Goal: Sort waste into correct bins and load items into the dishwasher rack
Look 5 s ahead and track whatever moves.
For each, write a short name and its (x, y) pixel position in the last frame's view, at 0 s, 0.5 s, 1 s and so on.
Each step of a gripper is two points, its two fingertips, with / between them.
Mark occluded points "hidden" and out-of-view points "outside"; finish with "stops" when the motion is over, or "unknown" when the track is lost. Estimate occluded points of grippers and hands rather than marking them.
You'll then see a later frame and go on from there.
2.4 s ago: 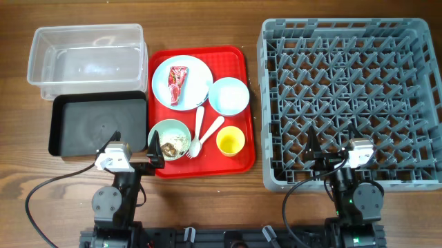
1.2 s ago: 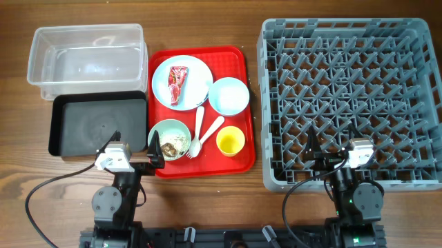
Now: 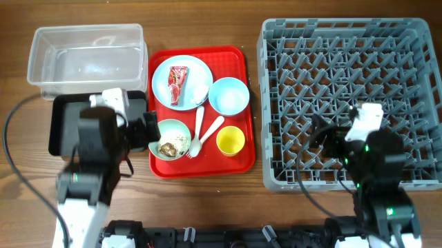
red wrapper: (178, 84) (178, 84) (171, 72) (130, 71) (93, 78) (92, 77) stops
crumpled white napkin: (200, 93) (200, 93) (200, 93) (200, 93) (192, 91) (159, 82) (126, 73) (125, 72) (125, 72) hidden (125, 72)
green bowl: (169, 140) (169, 140) (169, 140) (169, 140) (169, 140) (169, 140) (169, 140) (170, 139) (172, 136) (150, 119) (132, 115)
rice and food scraps: (173, 146) (173, 146) (173, 146) (173, 146) (173, 146) (173, 146) (173, 146) (173, 146) (175, 143) hidden (124, 127)
robot's left gripper: (118, 121)/(155, 116) (152, 66)/(185, 66) (177, 92)/(177, 92) (105, 63)/(119, 51) (174, 80)/(199, 79) (196, 92)/(196, 92) (99, 62)/(121, 52) (165, 114)/(194, 111) (191, 132)/(198, 131) (187, 119)/(187, 119) (136, 107)/(136, 107)

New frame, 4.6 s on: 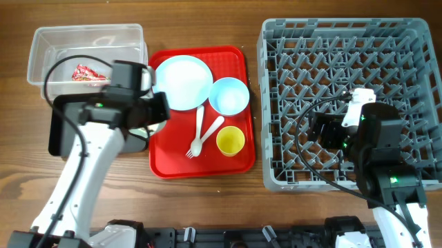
green bowl: (146, 116) (128, 114) (114, 103) (164, 117) (181, 129) stops
rice and food scraps: hidden (124, 127) (113, 130) stops
yellow cup: (230, 141) (230, 141) (230, 141) (230, 141) (230, 141) (234, 134) (245, 116) (255, 99) (264, 94) (302, 102) (326, 126)
robot's left gripper: (167, 110)/(167, 110) (129, 103)/(129, 103) (106, 93)/(106, 93) (171, 104)/(171, 104) (192, 130)/(207, 133) (218, 140)/(227, 143) (229, 76)/(229, 76) (246, 96)/(246, 96) (247, 96)/(252, 93) (156, 102)/(175, 95) (151, 103)/(173, 95)
robot's right gripper: (311, 114)/(348, 117) (311, 116)/(347, 118) (311, 116)/(347, 119) (311, 116)/(347, 119) (311, 116)/(347, 119) (311, 116)/(347, 119) (266, 122)/(285, 104) (261, 108)/(265, 84) (262, 103)/(265, 88) (320, 115)/(344, 119) (315, 118)/(344, 127)

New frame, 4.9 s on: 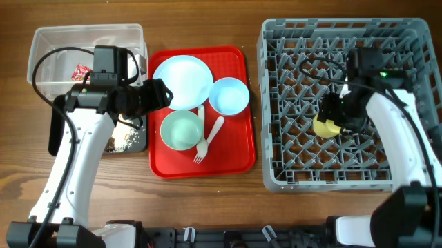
green bowl: (182, 130) (182, 130) (182, 130) (182, 130) (182, 130) (182, 130) (182, 130) (182, 130) (182, 130) (237, 101) (330, 53)
light blue bowl: (229, 96) (229, 96) (245, 72) (262, 48) (318, 11) (309, 26) (302, 35) hidden (280, 65) stops
robot's left gripper: (152, 103)/(172, 95) (136, 115)/(163, 104) (133, 115)/(160, 104) (133, 115)/(160, 104) (132, 113)/(160, 101) (132, 113)/(160, 101) (132, 113)/(161, 100) (131, 113)/(161, 100) (91, 137)/(118, 111) stops
robot's right gripper: (322, 118)/(345, 125) (283, 72)/(314, 72) (232, 104)/(252, 106) (250, 96)/(250, 96) (343, 11)/(344, 11) (317, 37)/(317, 36) (317, 39)/(317, 39) (284, 74)/(296, 69) (198, 124)/(217, 118) (206, 124)/(206, 124) (369, 32)/(369, 32)

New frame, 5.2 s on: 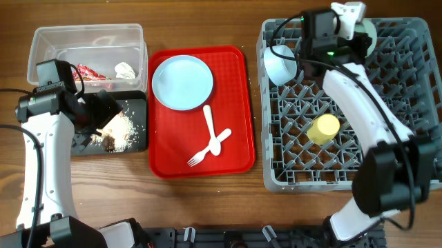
green bowl: (361, 37) (350, 40) (346, 38) (331, 45) hidden (314, 61) stops
white plastic spoon: (211, 131) (211, 131) (211, 131) (211, 131) (211, 131) (211, 131) (227, 123) (267, 120) hidden hidden hidden
white plastic fork: (209, 148) (209, 148) (209, 148) (209, 148) (209, 148) (209, 148) (211, 150) (211, 151) (211, 151) (232, 145) (259, 136)
robot's right gripper: (370, 40)/(370, 40) (357, 43)/(357, 43) (353, 41)/(353, 41) (340, 48)/(340, 48) (266, 77)/(288, 75) (203, 136)/(221, 131) (222, 131)/(224, 130) (278, 115)/(280, 115) (231, 105)/(250, 104) (199, 147)/(219, 154) (227, 135)/(229, 135)

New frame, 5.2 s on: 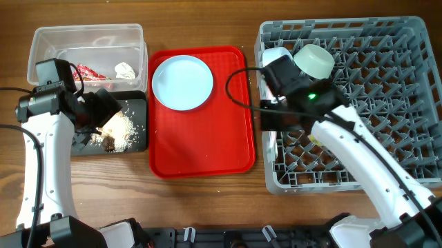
white plastic fork: (272, 132) (280, 123) stops
light blue plate: (182, 83) (182, 83) (182, 83) (196, 103) (234, 103) (271, 103) (309, 103) stops
robot's left gripper: (91, 135)/(117, 109) (91, 135)/(117, 108) (91, 135)/(117, 108) (91, 135)/(117, 109) (93, 134)/(118, 108) (102, 129)/(128, 104) (139, 116)/(172, 106) (127, 134)/(165, 133) (125, 142)/(164, 142) stops
robot's right gripper: (267, 120)/(269, 120) (262, 107)/(283, 105) (195, 85)/(217, 85) (226, 108)/(226, 108) (335, 85)/(335, 85) (343, 100)/(344, 100) (270, 94)/(307, 89) (297, 134)/(335, 132) (306, 131)/(345, 132) (314, 125)/(353, 122) (306, 129)/(342, 124)

